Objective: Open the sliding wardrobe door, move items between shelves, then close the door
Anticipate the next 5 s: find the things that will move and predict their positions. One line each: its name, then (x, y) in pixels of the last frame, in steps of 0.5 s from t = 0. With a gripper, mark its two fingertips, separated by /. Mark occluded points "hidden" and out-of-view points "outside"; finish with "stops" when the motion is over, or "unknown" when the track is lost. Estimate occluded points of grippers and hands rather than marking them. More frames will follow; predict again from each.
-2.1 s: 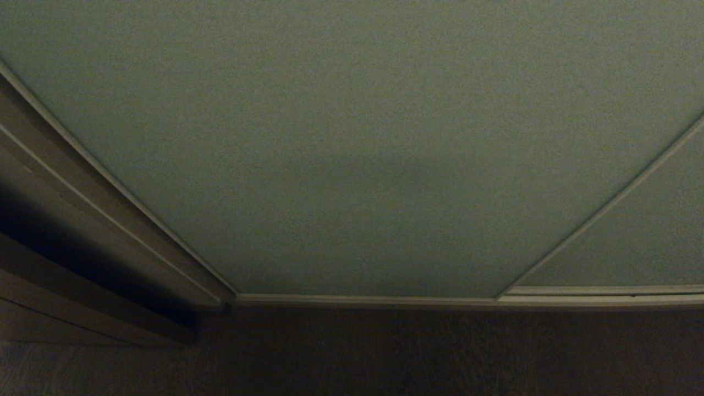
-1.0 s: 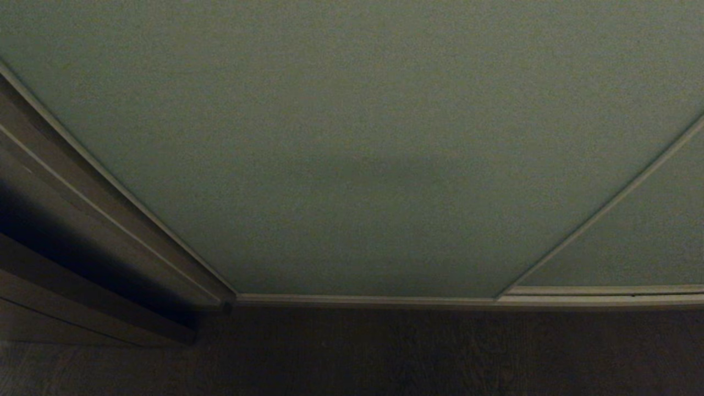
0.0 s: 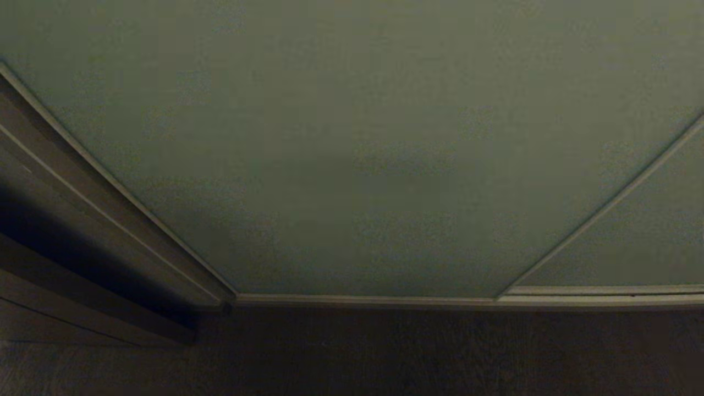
pale green sliding wardrobe door: (361, 132) (361, 132) (361, 132) (361, 132) (361, 132) (361, 132) (365, 132) (375, 132) (397, 132) (413, 132) (425, 133)
robot's left gripper: outside outside outside outside outside outside outside outside outside outside (40, 9)/(41, 9)

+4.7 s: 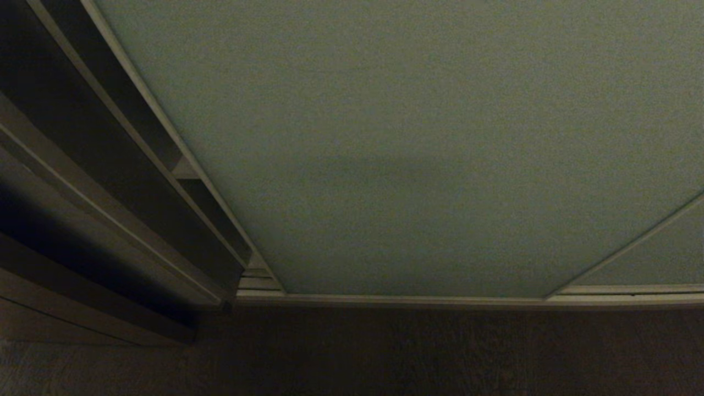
pale green sliding wardrobe door: (420, 132) (429, 133) (438, 135) (468, 138) (510, 144) (540, 149) (561, 153) (583, 158) (596, 164) (605, 171) (612, 177)
robot's left gripper: outside (84, 16)/(85, 16) (139, 5)/(140, 4) outside outside outside (233, 47)/(234, 47) (128, 89)/(129, 89) (100, 249)/(101, 249) (160, 156)/(161, 156) (240, 124)/(244, 124)

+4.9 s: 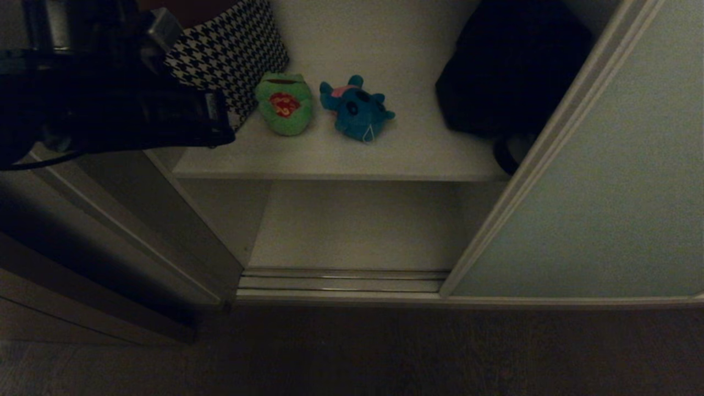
pale green sliding wardrobe door: (612, 176) (616, 182) (620, 186) stops
green frog plush toy: (285, 103) (285, 103) (285, 103) (285, 103) (283, 97) (280, 89) (273, 90) (233, 148) (205, 259) (225, 357) (271, 346)
robot's left gripper: (235, 124)/(235, 124) (250, 115)/(279, 110) (240, 105)/(281, 101) (250, 114)/(293, 108) (257, 117)/(299, 112) (277, 114)/(288, 113) (268, 88)/(270, 87) (227, 94)/(229, 94) (170, 283)/(172, 283) (197, 374)/(199, 375) (252, 347)/(254, 347)

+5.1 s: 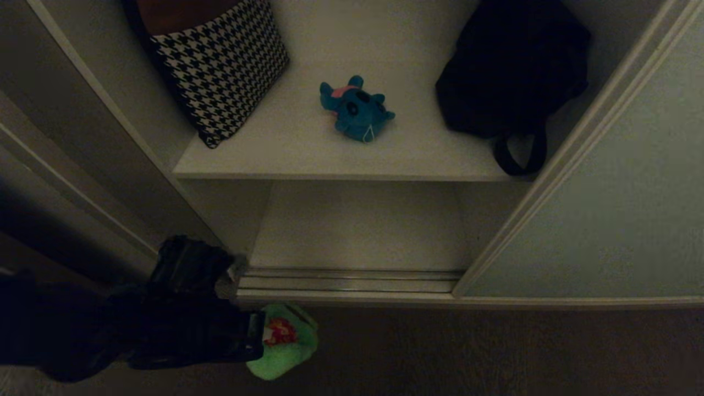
green frog plush toy: (280, 341) (303, 308) (303, 274) (303, 246) (296, 224) (292, 213) (294, 225) (294, 235) (290, 245) stops
robot's left gripper: (263, 338)/(265, 338) (290, 310)/(291, 310) (292, 279)/(294, 279) (294, 251)/(296, 251) (287, 233)/(288, 233) (283, 226)/(284, 226) (287, 241)/(288, 242) (278, 240)/(292, 241) (271, 234)/(295, 235) (262, 255)/(287, 255) (247, 270)/(248, 270)

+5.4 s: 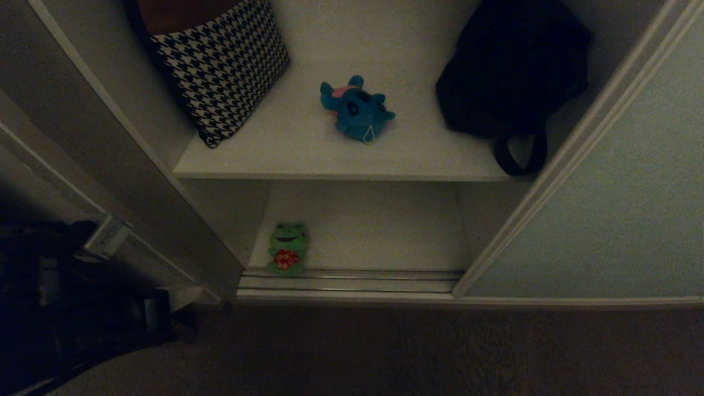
pale green sliding wardrobe door: (621, 188) (621, 188) (621, 188) (621, 188) (621, 188) (621, 188) (622, 201) (624, 220) stops
blue plush toy: (357, 110) (357, 110) (357, 110) (357, 110) (357, 110) (357, 110) (357, 114) (355, 121) (354, 120) (345, 123) (336, 127)
robot's left gripper: (199, 291)/(200, 291) (185, 154)/(186, 154) (292, 108)/(294, 107) (320, 135)/(346, 122) (326, 133)/(361, 115) (327, 140)/(366, 121) (327, 140)/(368, 121) (331, 141)/(372, 122) (336, 141)/(374, 125) (352, 136)/(363, 132) (345, 138)/(350, 136)

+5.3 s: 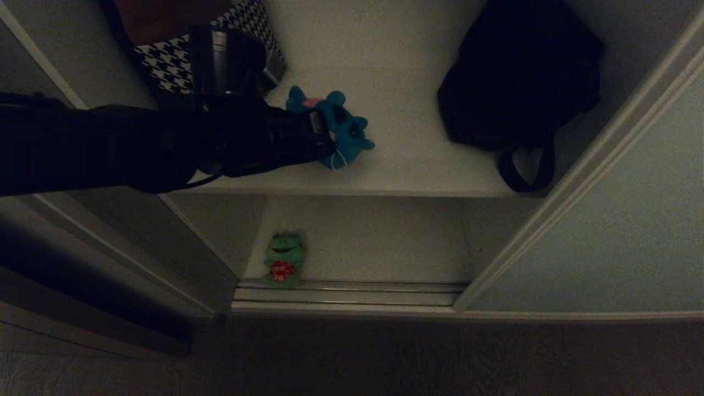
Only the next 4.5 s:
pale green sliding wardrobe door: (624, 220) (619, 197) (615, 175) stops
green frog plush toy: (284, 260) (286, 250) (288, 241) (288, 240) (288, 240) hidden hidden (288, 240) stops
blue plush toy: (330, 129) (299, 142) (267, 156) (282, 211) (304, 262) (323, 260) (330, 251) (336, 239) (337, 224) (333, 230)
robot's left gripper: (324, 143)/(330, 142) (283, 169)/(290, 167) (257, 178)/(264, 177) (270, 229)/(277, 229) (295, 282)/(300, 282) (317, 270)/(321, 270) (326, 262)/(330, 262) (331, 249)/(335, 249) (330, 237)/(333, 237) (329, 243)/(332, 244)

